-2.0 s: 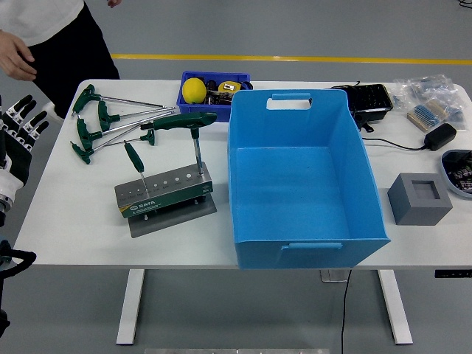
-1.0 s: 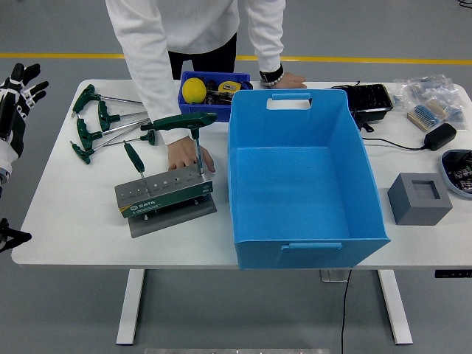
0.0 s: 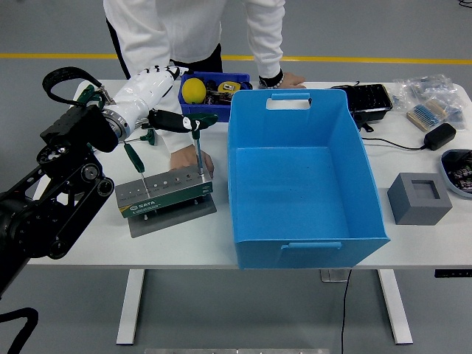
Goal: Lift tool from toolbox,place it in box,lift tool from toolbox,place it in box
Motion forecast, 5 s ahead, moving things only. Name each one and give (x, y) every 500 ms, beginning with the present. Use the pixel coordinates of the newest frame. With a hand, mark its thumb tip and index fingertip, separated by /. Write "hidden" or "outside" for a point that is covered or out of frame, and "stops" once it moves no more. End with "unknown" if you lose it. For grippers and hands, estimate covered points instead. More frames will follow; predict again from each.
large green T-handle hex key: (187, 134) (187, 134) (187, 134) (187, 135) (188, 136) (187, 136) (189, 137) (194, 135) (202, 109) (233, 62) (274, 117)
white and black robot hand: (200, 125)/(191, 72) (218, 143)/(204, 94) (217, 146)/(200, 108) (223, 138)/(194, 111) (227, 138)/(194, 113) (226, 136)/(192, 114) (217, 142)/(193, 115) (219, 132)/(198, 110) (225, 100)/(203, 74) (256, 49)/(233, 16) (297, 110)/(285, 75)

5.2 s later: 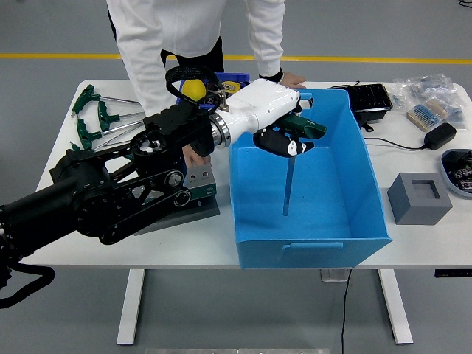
large green T-handle hex key: (291, 149) (317, 195) (263, 214) (280, 227) stops
small green T-handle hex key: (139, 170) (139, 169) (139, 168) (139, 165) (139, 165) (142, 168) (143, 169) (140, 169) (138, 169) (141, 168) (152, 161)
grey and green metal tool rack: (170, 198) (170, 198) (170, 199) (170, 199) (170, 199) (170, 199) (170, 199) (167, 199) (164, 201) (167, 202) (179, 201)
white and black robot hand: (313, 145)/(308, 111) (344, 177)/(334, 145) (341, 157)/(350, 103) (241, 158)/(245, 118) (179, 190)/(177, 161) (167, 196)/(158, 173) (162, 196)/(149, 177) (160, 194)/(145, 175) (161, 194)/(144, 174) (162, 194)/(144, 170) (168, 185)/(152, 162)
human hand on the left: (209, 165)/(199, 176) (164, 167)/(152, 184) (173, 170)/(156, 184) (179, 172)/(159, 183) (180, 172)/(159, 183) (180, 172)/(159, 183) (179, 172)/(159, 183) (178, 172)/(157, 182) (173, 163)/(154, 179) (122, 87)/(107, 96) (88, 25)/(81, 27)
human hand on the right: (275, 90)/(305, 87) (286, 80)/(296, 83) (296, 90)/(306, 108) (299, 92)/(311, 105) (299, 91)/(311, 105) (299, 91)/(311, 105) (299, 91)/(311, 105) (299, 91)/(311, 105) (299, 91)/(311, 105) (300, 91)/(312, 105) (278, 78)/(287, 88)

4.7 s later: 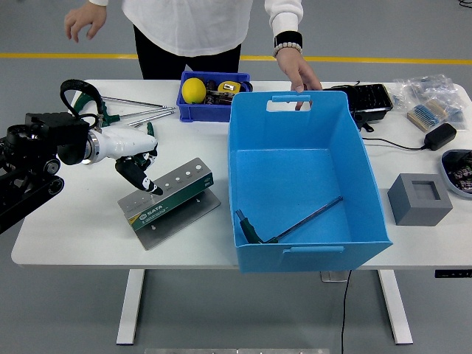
small green T-handle hex key: (143, 167) (159, 157) (167, 133) (200, 112) (264, 130) (278, 194) (300, 223) (320, 227) stops
grey and green metal tool rack: (170, 202) (186, 201) stops
white and black robot hand: (162, 193)/(145, 168) (171, 180)/(157, 158) (189, 140)/(168, 125) (228, 112)/(202, 101) (292, 136)/(265, 123) (306, 175)/(295, 155) (284, 103)/(283, 76) (163, 61)/(177, 49) (66, 108)/(87, 108) (45, 128)/(66, 127) (42, 118)/(62, 114)
human hand on the left: (89, 38)/(77, 41) (88, 16)/(84, 18) outside outside outside outside outside outside outside outside outside
human hand on the right: (300, 91)/(312, 105) (263, 69)/(271, 77) (190, 40)/(196, 45) (147, 22)/(151, 26) outside outside outside outside outside outside outside

